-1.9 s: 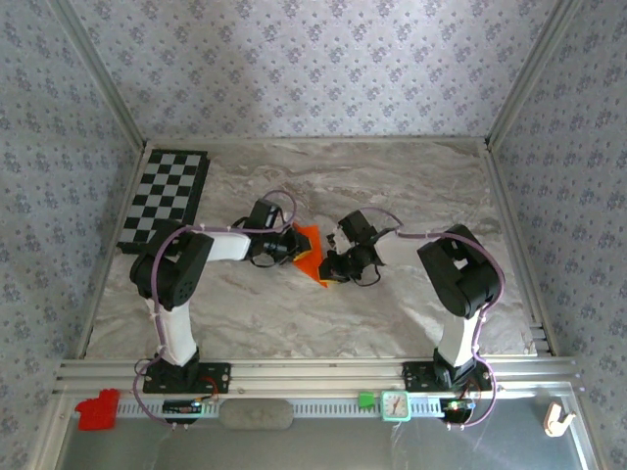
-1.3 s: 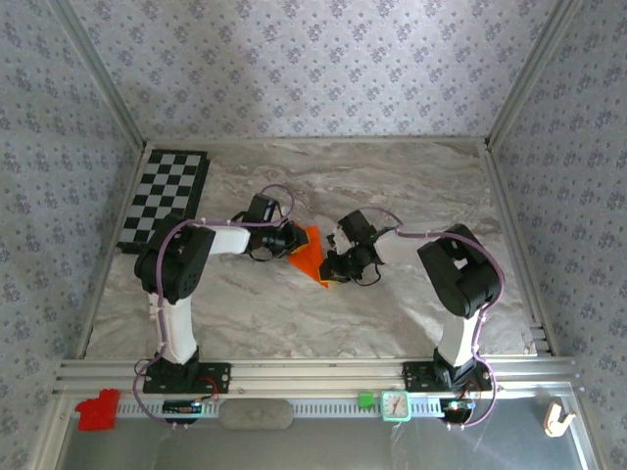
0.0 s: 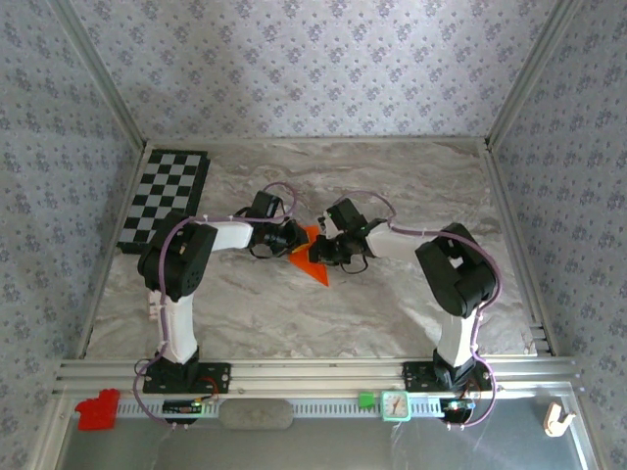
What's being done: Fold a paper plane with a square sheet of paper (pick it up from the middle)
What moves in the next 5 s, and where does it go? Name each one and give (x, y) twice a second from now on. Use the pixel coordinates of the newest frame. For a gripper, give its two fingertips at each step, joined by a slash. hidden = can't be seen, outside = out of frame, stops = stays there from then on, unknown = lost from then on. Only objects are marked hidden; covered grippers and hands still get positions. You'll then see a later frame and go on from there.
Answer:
orange paper sheet: (308, 253) (309, 257) (311, 262) stops
robot's left gripper: (306, 246)/(308, 244) (306, 245)/(309, 244) (308, 243)/(312, 240) (313, 260)/(317, 258) (315, 263)/(318, 261) (304, 249)/(307, 248) (282, 232)/(285, 230) (303, 243)/(305, 242) (310, 259)/(312, 258) stops
robot's right gripper: (311, 260)/(313, 260) (316, 264)/(318, 264) (318, 267)/(320, 267) (325, 279)/(326, 279) (325, 280)/(327, 280) (327, 280)/(328, 281) (327, 280)/(328, 281) (325, 278)/(326, 279) (325, 277)/(326, 277) (318, 267)/(318, 267) (321, 274)/(322, 274)

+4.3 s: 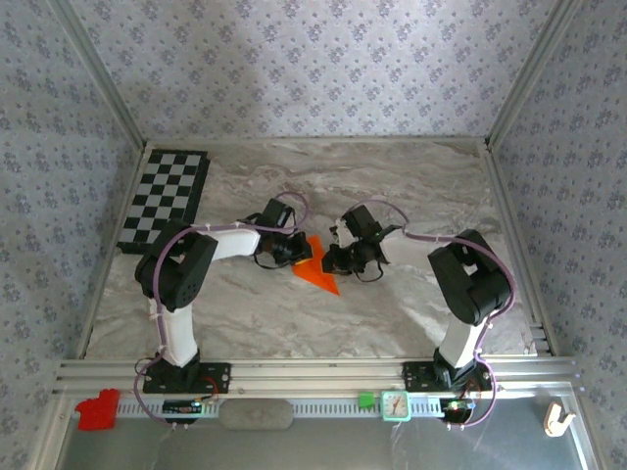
orange paper sheet: (312, 262) (312, 263) (312, 263) (312, 263) (312, 263) (312, 263) (312, 263) (310, 261) (308, 259) (303, 244) (296, 210)
robot's left gripper: (309, 258)/(310, 257) (309, 258)/(310, 258) (308, 258)/(309, 258) (308, 259)/(309, 258) (308, 259)/(309, 258) (308, 259)/(309, 258) (308, 257)/(312, 256) (284, 246)/(296, 237) (269, 253)/(282, 239) (267, 238)/(277, 223) (287, 220)/(294, 209)
robot's right gripper: (323, 271)/(324, 271) (320, 273)/(321, 273) (326, 279)/(327, 279) (332, 286)/(333, 286) (335, 290)/(335, 290) (340, 296)/(340, 296) (334, 276)/(339, 276) (326, 258)/(338, 258) (320, 256)/(325, 256) (316, 234)/(316, 234) (310, 202)/(310, 202)

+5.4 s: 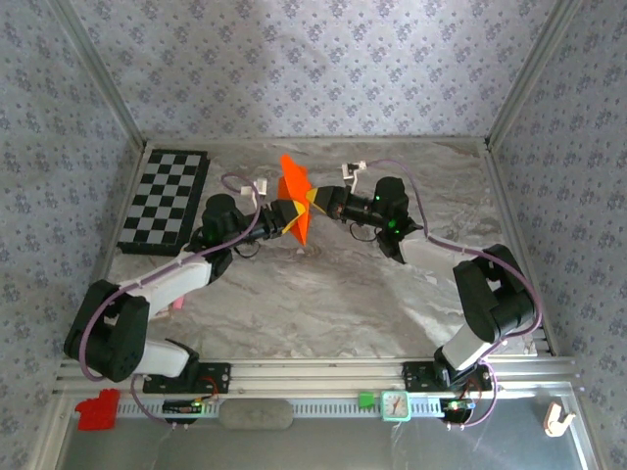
orange paper sheet: (295, 197) (288, 198) (281, 200) (273, 204) (261, 218) (262, 227) (273, 231) (282, 237) (296, 240) stops
robot's left gripper: (300, 215)/(304, 208) (302, 209)/(303, 206) (300, 214)/(301, 213) (272, 217)/(274, 217) (258, 235)/(259, 236) (268, 246)/(271, 248) (268, 247)/(273, 250) (291, 252)/(302, 255) (299, 241)/(316, 242) (306, 246)/(317, 243) (303, 247)/(312, 244)
robot's right gripper: (308, 195)/(308, 195) (308, 195)/(308, 196) (317, 194)/(321, 201) (354, 203)/(370, 209) (367, 214)/(387, 221) (374, 219)/(393, 226) (381, 219)/(400, 227) (387, 219)/(405, 229) (386, 219)/(404, 230) (375, 222)/(394, 232) (371, 225)/(389, 234)

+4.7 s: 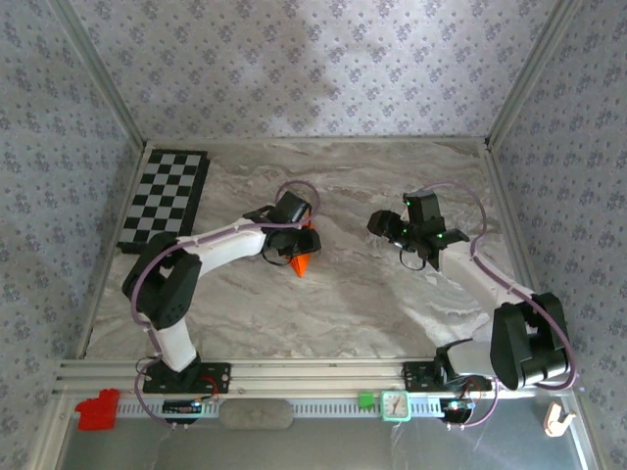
orange paper sheet: (299, 242) (298, 244) (298, 246) (301, 251) (306, 260) stops
robot's left gripper: (306, 249)/(316, 246) (299, 247)/(307, 245) (292, 258)/(297, 257) (295, 265)/(297, 264) (298, 275)/(299, 275) (295, 276)/(300, 275) (292, 272)/(296, 270) (290, 277)/(292, 276) stops
robot's right gripper: (373, 223)/(391, 232) (370, 225)/(388, 235) (362, 226)/(380, 234) (344, 231)/(358, 236) (309, 239)/(316, 241) (310, 245)/(317, 247) (316, 247)/(323, 251) (317, 244)/(330, 251) (320, 260)/(332, 269) (318, 264)/(328, 272) (314, 262)/(322, 269)

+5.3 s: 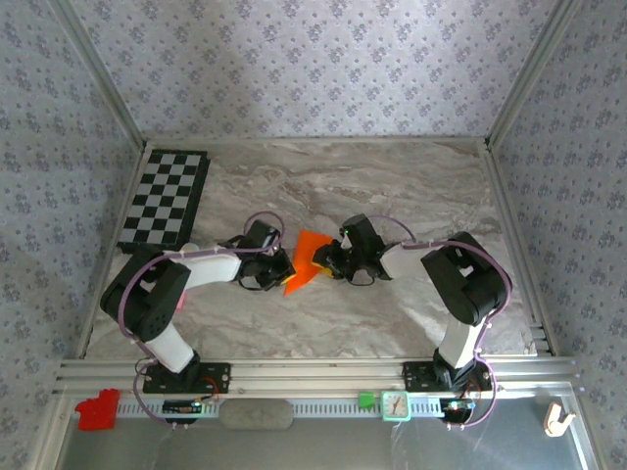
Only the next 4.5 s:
orange paper sheet: (309, 258) (309, 258) (313, 251) (317, 247) (321, 245) (321, 246) (323, 246) (325, 248) (328, 251) (329, 252)
robot's left gripper: (292, 276)/(293, 275) (292, 275)/(293, 274) (285, 264)/(296, 259) (300, 258)/(317, 264) (304, 263)/(319, 275) (305, 262)/(317, 274) (309, 265)/(316, 272) (310, 267)/(314, 271) stops
robot's right gripper: (313, 262)/(319, 267) (317, 263)/(319, 265) (322, 259)/(322, 259) (328, 254)/(328, 254) (328, 249)/(328, 249) (326, 251)/(327, 251) (325, 253)/(327, 254) (323, 251)/(331, 260) (329, 244)/(343, 260) (338, 236)/(355, 251)

